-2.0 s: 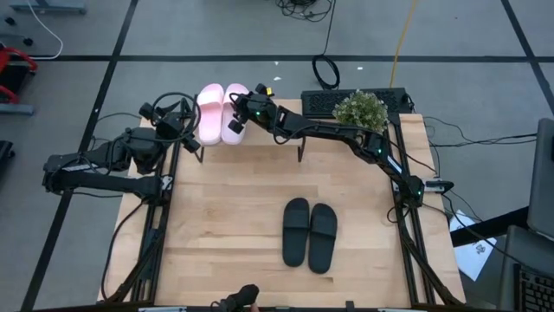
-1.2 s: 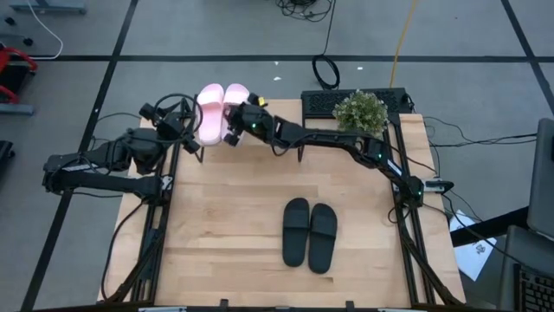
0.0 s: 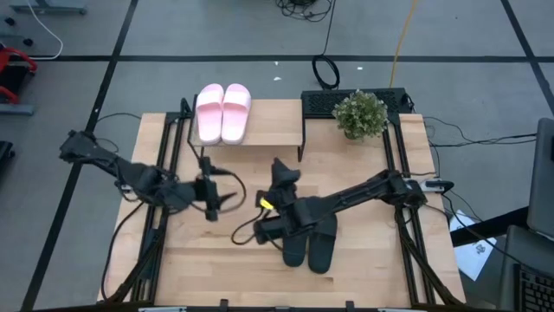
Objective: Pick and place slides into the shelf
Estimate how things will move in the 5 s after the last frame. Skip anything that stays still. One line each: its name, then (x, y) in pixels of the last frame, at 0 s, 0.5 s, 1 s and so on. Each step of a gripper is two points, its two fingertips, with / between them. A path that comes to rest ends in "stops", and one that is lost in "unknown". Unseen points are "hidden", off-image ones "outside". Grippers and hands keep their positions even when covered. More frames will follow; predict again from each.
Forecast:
black slide sandal: (295, 231) (295, 231) (295, 231) (296, 231) (293, 230) (290, 225) (282, 202) (268, 149) (269, 126) (270, 124) (266, 119)
robot's left gripper: (235, 174)/(237, 193) (263, 209)/(263, 227) (293, 223)/(292, 239) (296, 215)/(294, 230) (292, 214)/(292, 221) (292, 213)/(292, 213) (282, 195)/(282, 195) (265, 136)/(265, 136) (262, 111)/(262, 111) (267, 113)/(267, 113) (261, 107)/(261, 107)
robot's right gripper: (274, 163)/(276, 158) (308, 160)/(315, 151) (328, 149)/(336, 141) (320, 152)/(328, 143) (318, 153)/(325, 144) (318, 153)/(325, 144) (318, 153)/(325, 144) (318, 153)/(325, 145) (318, 153)/(325, 145) (318, 155)/(325, 146) (318, 158)/(325, 150)

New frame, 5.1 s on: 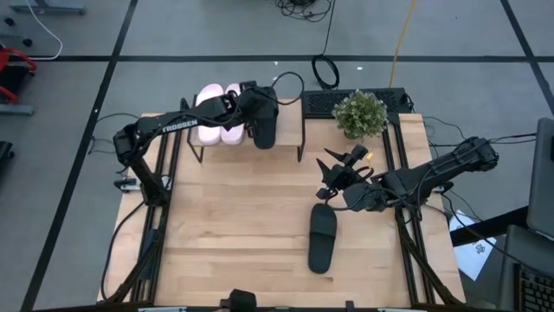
robot's left gripper: (261, 106)/(261, 106) (261, 106)/(261, 106) (259, 107)/(259, 107) (255, 104)/(256, 108) (254, 102)/(254, 108) stops

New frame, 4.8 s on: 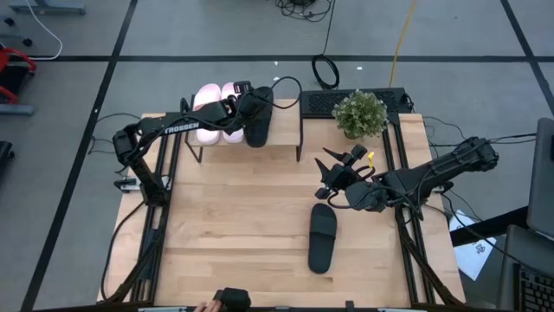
robot's left gripper: (253, 98)/(254, 105) (253, 98)/(254, 105) (256, 98)/(257, 105) (255, 94)/(258, 105) (256, 92)/(260, 108) (255, 91)/(261, 105) (254, 91)/(260, 104) (256, 94)/(262, 107) (259, 97)/(265, 111) (260, 102)/(264, 116) (256, 104)/(260, 118)

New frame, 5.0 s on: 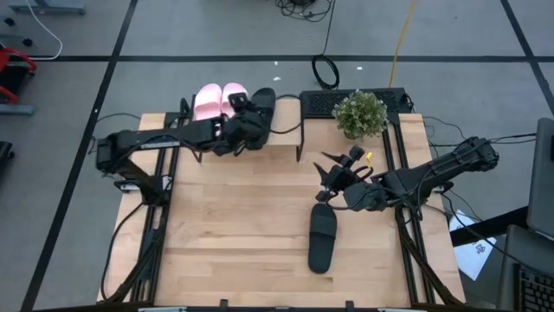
black slide sandal: (322, 237) (322, 237) (322, 237) (322, 237) (322, 237) (322, 237) (321, 235) (320, 233) (326, 228) (328, 224) (332, 218)
robot's left gripper: (256, 104)/(260, 118) (222, 108)/(230, 124) (216, 110)/(224, 126) stops
robot's right gripper: (315, 161)/(321, 152) (319, 211)/(319, 201) (318, 233)/(318, 224) (316, 243)/(316, 233) (320, 239)/(321, 230) (322, 234)/(323, 224) (322, 232)/(323, 223) (326, 230)/(327, 222) (331, 225)/(333, 219) (333, 219)/(335, 213) (336, 212)/(339, 207)

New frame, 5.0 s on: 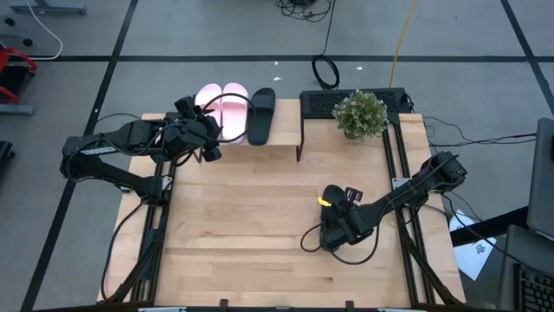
black slide sandal: (332, 218) (333, 217) (333, 216) (333, 216) (333, 216) (334, 212) (333, 209) (332, 205) (329, 203) (304, 169) (290, 133)
robot's left gripper: (214, 110)/(222, 126) (214, 110)/(222, 126) (214, 110)/(222, 126) (214, 110)/(222, 126) (214, 110)/(222, 126) (214, 110)/(222, 126) (214, 110)/(222, 126) (214, 110)/(222, 126) (205, 104)/(214, 119) (191, 94)/(200, 108) (176, 88)/(189, 101)
robot's right gripper: (336, 212)/(339, 207) (337, 210)/(337, 210) (335, 213)/(336, 211) (335, 215)/(337, 209) (337, 213)/(340, 206) (341, 207)/(344, 201) (339, 203)/(342, 197) (338, 195)/(339, 194) (336, 189)/(336, 189) (313, 160)/(313, 160) (298, 114)/(298, 113)

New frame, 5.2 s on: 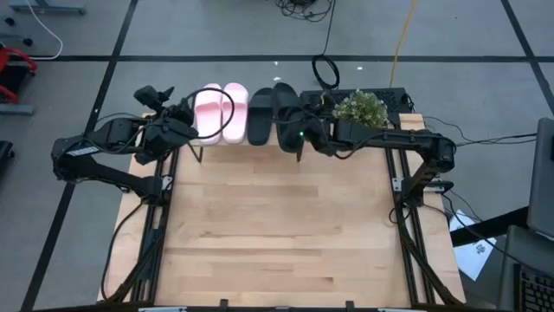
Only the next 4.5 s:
black slide sandal: (287, 118) (288, 101) (287, 101) (289, 103) (290, 107) (287, 111) stops
robot's right gripper: (297, 105)/(297, 105) (299, 88)/(299, 88) (292, 87)/(292, 87) (298, 92)/(298, 92) (296, 96)/(296, 96) (290, 100)/(290, 100) (285, 104)/(285, 104) (283, 107)/(285, 104) (281, 110)/(285, 103) (280, 112)/(285, 103)

